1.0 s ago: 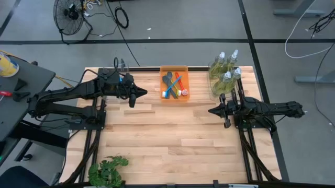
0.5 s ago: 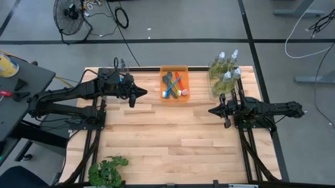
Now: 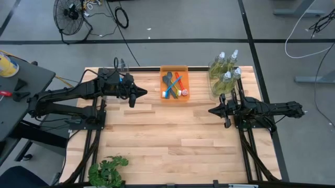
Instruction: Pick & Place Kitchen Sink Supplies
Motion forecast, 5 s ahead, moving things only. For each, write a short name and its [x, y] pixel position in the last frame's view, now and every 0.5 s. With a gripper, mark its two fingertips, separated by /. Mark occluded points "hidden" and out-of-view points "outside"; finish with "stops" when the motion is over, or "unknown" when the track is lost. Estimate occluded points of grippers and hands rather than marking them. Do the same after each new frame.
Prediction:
robot's left gripper: [147, 92]/[148, 93] [147, 92]/[148, 93] [145, 94]/[145, 95] [139, 100]/[139, 101] [136, 103]/[136, 105] [128, 104]/[128, 106] [125, 107]/[124, 109] [126, 108]/[126, 110] [128, 109]/[127, 110] [130, 112]/[130, 113] [131, 113]/[130, 114]

